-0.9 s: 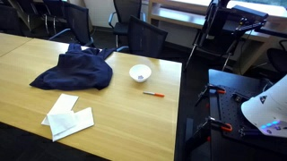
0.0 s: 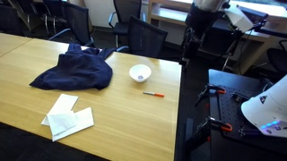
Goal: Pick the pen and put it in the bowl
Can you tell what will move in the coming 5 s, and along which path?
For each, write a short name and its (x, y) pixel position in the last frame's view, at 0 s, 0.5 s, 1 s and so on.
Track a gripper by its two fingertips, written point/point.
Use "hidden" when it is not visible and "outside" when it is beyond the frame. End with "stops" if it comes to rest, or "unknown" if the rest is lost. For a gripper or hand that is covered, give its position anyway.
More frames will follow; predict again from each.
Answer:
pen with orange cap: (154, 94) (154, 94) (154, 94) (154, 94) (154, 94) (151, 94) (141, 76) (140, 70) (136, 67) (137, 73) (137, 73)
black robot gripper: (184, 71)/(181, 64) (167, 83)/(165, 76) (151, 96)/(150, 88) (146, 98)/(145, 91) (146, 95)/(145, 92) (142, 94)/(142, 92) (132, 73)/(132, 71) (132, 66)/(133, 64) (128, 63)/(129, 61) (129, 68)/(134, 62) (136, 68)/(143, 60)

